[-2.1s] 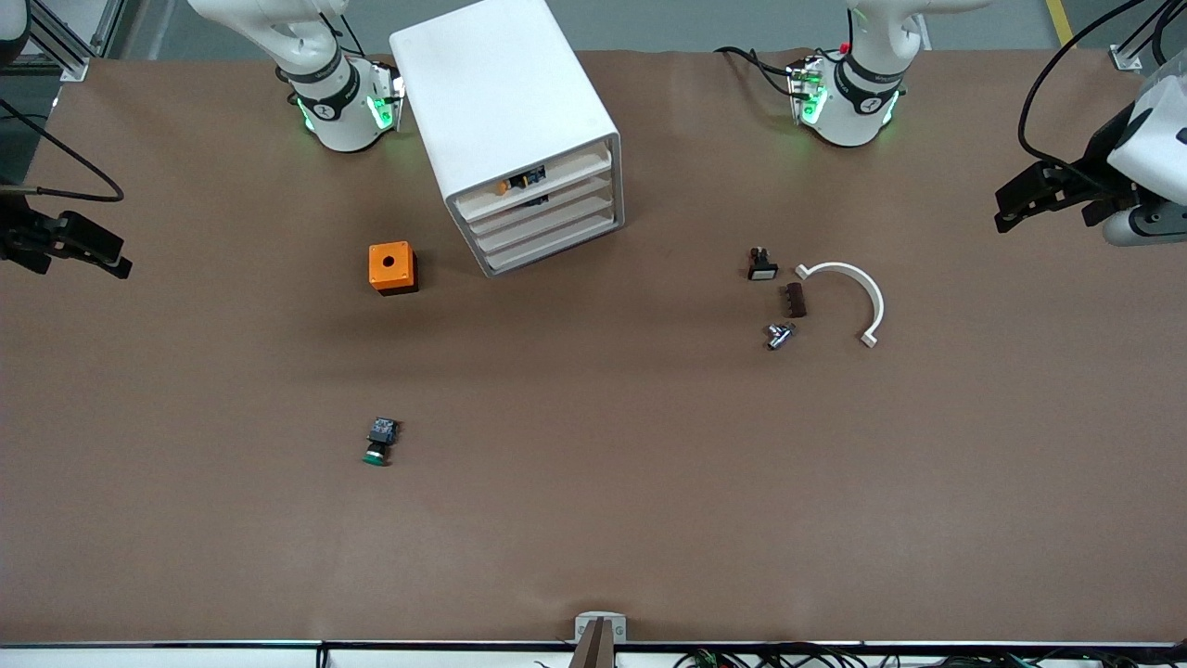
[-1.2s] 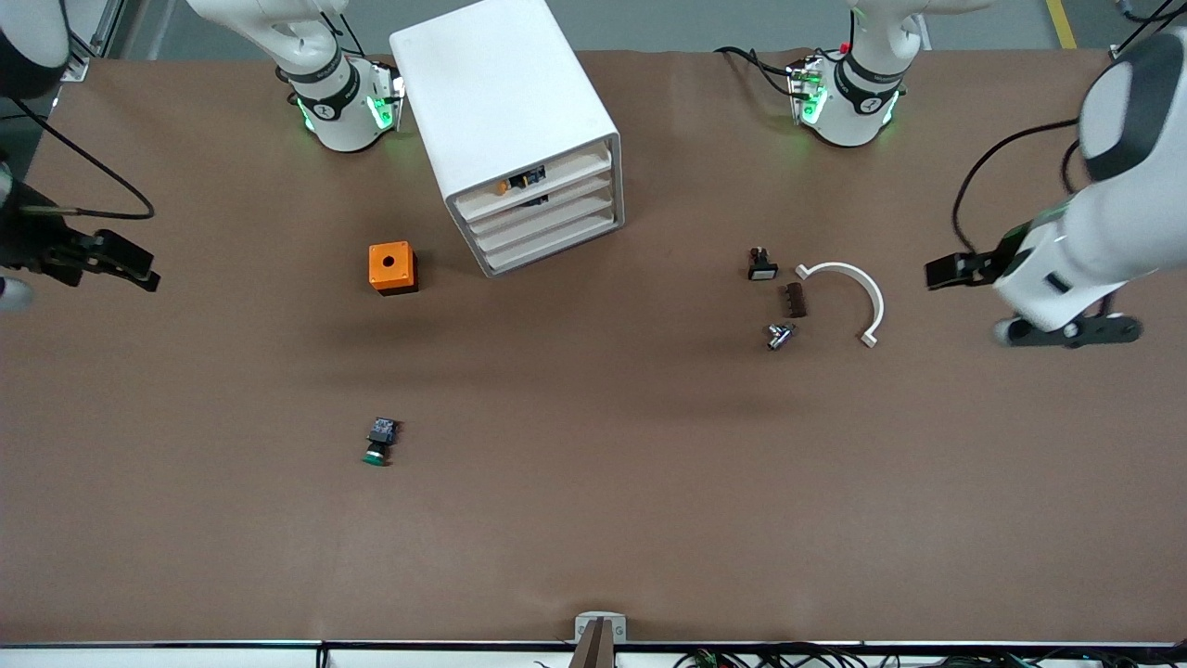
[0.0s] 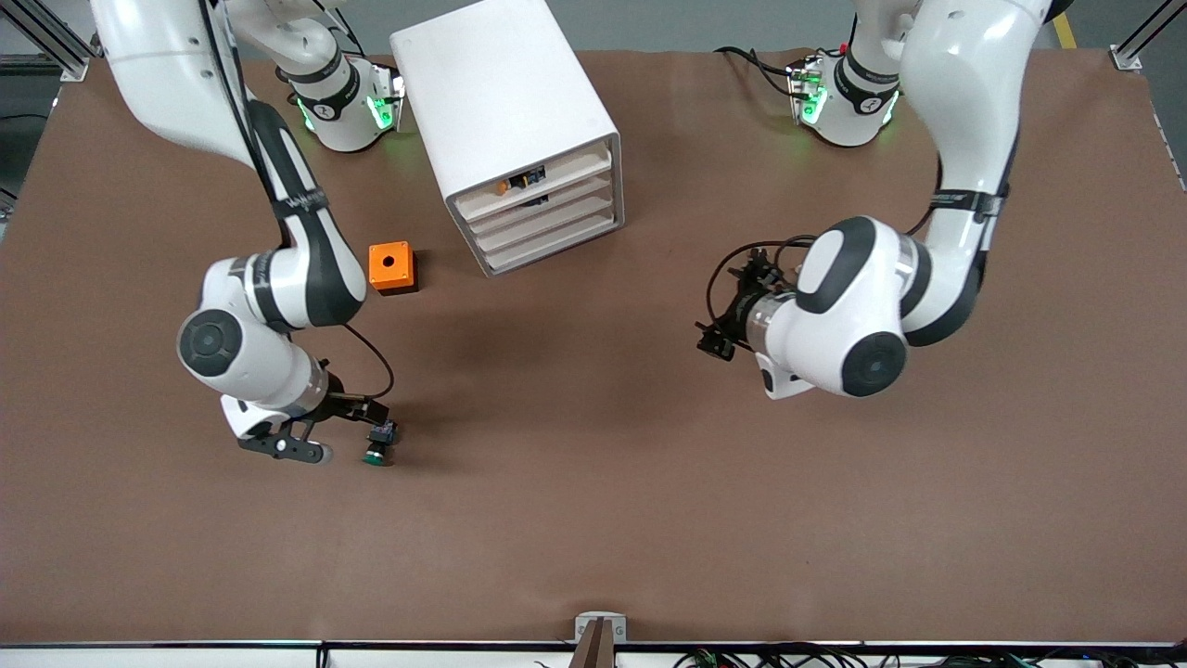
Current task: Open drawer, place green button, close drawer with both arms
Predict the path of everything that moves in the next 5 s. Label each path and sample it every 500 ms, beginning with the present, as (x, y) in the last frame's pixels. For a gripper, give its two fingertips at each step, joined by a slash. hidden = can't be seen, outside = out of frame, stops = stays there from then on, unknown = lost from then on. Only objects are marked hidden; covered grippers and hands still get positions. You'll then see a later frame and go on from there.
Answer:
green push button: (380, 442) (380, 442) (380, 442) (380, 442) (385, 435) (392, 426) (407, 392) (453, 358) (507, 326) (561, 293) (577, 288)
white drawer: (532, 193) (532, 193) (532, 193) (532, 193) (532, 193) (532, 193) (550, 231) (557, 244) (559, 250) stops
robot's left gripper: (700, 323)/(729, 274) (654, 303)/(664, 255) (621, 277)/(618, 236) (601, 255)/(599, 219) (576, 227)/(574, 204) (570, 214)/(570, 207) (591, 257)/(591, 251) (606, 295)/(606, 281) (640, 338)/(643, 292) (671, 358)/(678, 304) (690, 379)/(713, 328)
robot's right gripper: (329, 411)/(379, 421) (353, 426)/(399, 436) (364, 429)/(408, 438) (368, 435)/(401, 443) (379, 437)/(397, 443) (394, 417)/(410, 428) (399, 382)/(415, 397) (462, 344)/(475, 364) (527, 306)/(536, 327) (568, 279)/(575, 299) (583, 275)/(588, 297)

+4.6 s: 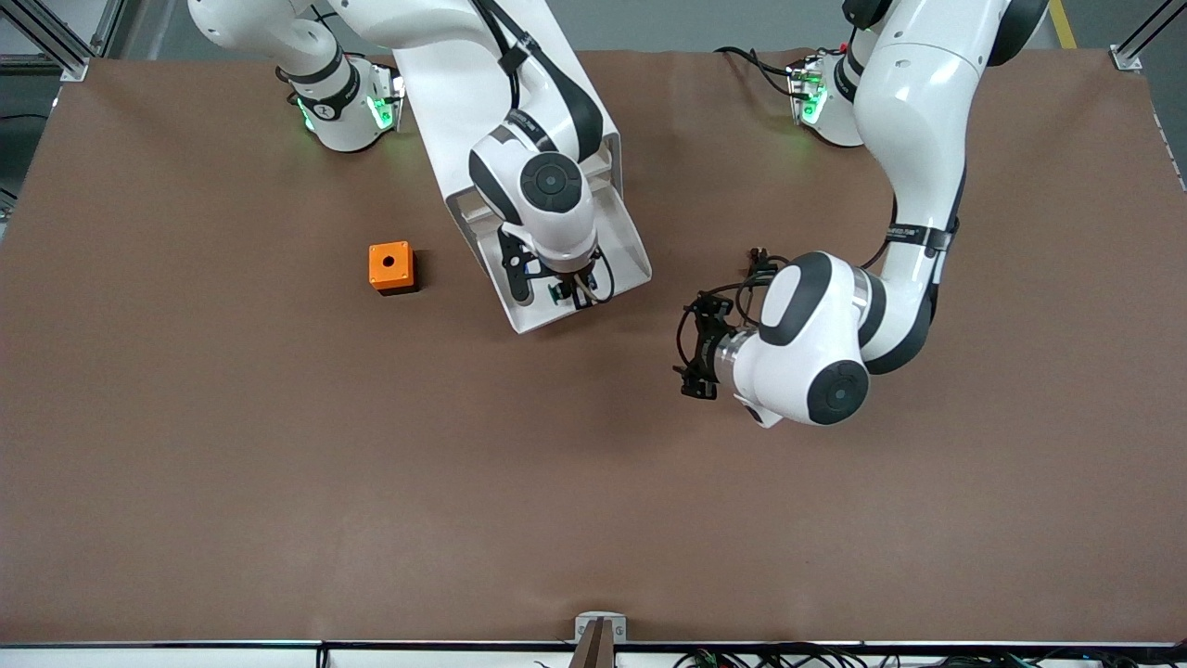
green push button: (573, 286) (578, 289) (579, 289) (579, 289) (579, 289) (579, 289) (567, 264) hidden hidden (545, 215) (545, 215)
white drawer: (562, 258) (562, 258) (562, 258) (562, 258) (562, 258) (562, 258) (551, 234) (537, 203) (532, 193) stops
robot's left gripper: (678, 365)/(687, 311) (692, 379)/(718, 329) (690, 374)/(730, 337) (660, 355)/(711, 336) (616, 353)/(668, 343) (592, 320)/(640, 315) (570, 295)/(617, 289) (542, 250)/(587, 242) (535, 246)/(581, 238) (625, 363)/(672, 340) (782, 376)/(841, 348)
robot's right gripper: (575, 276)/(581, 296) (582, 272)/(588, 299) (555, 274)/(569, 321) (452, 303)/(484, 348) (313, 319)/(364, 347) (192, 328)/(248, 345) (103, 294)/(166, 303) (79, 264)/(150, 271) stops

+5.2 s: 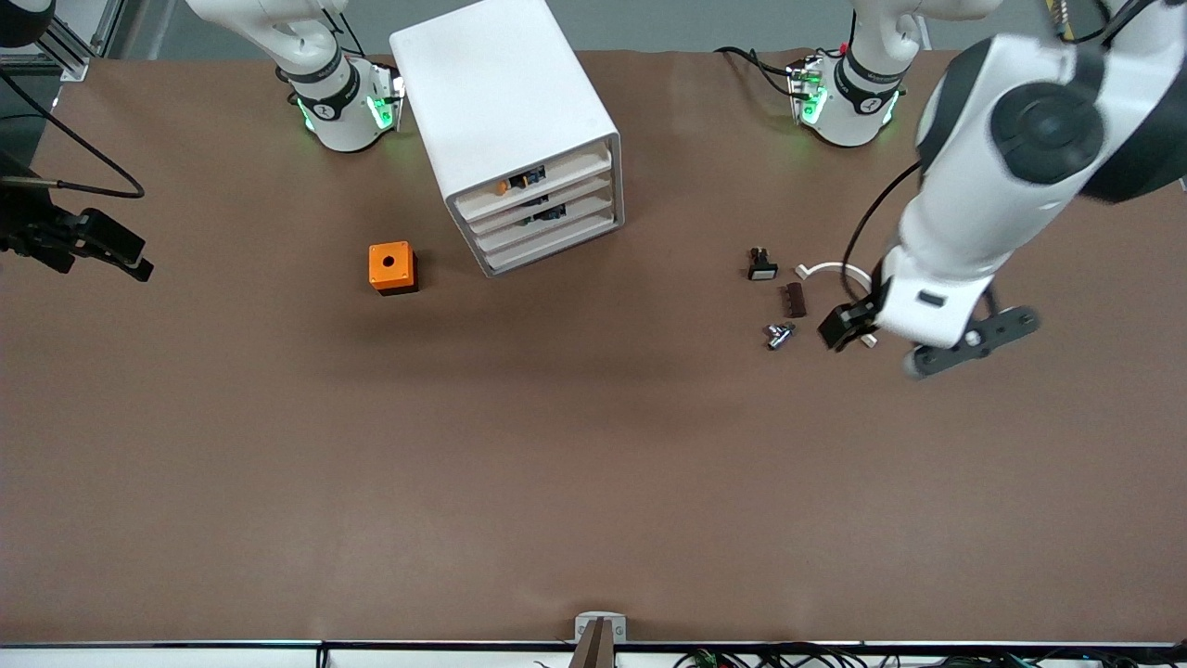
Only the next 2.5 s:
robot's left gripper: (834, 346)/(899, 319) (937, 255)/(1015, 233) (979, 232)/(1059, 215) (993, 214)/(1074, 204) (965, 208)/(1045, 201) (974, 195)/(1053, 186)
robot's right gripper: (75, 268)/(148, 275) (59, 267)/(136, 276) (61, 267)/(138, 276) (61, 267)/(138, 276) (48, 246)/(126, 256) (47, 245)/(125, 254)

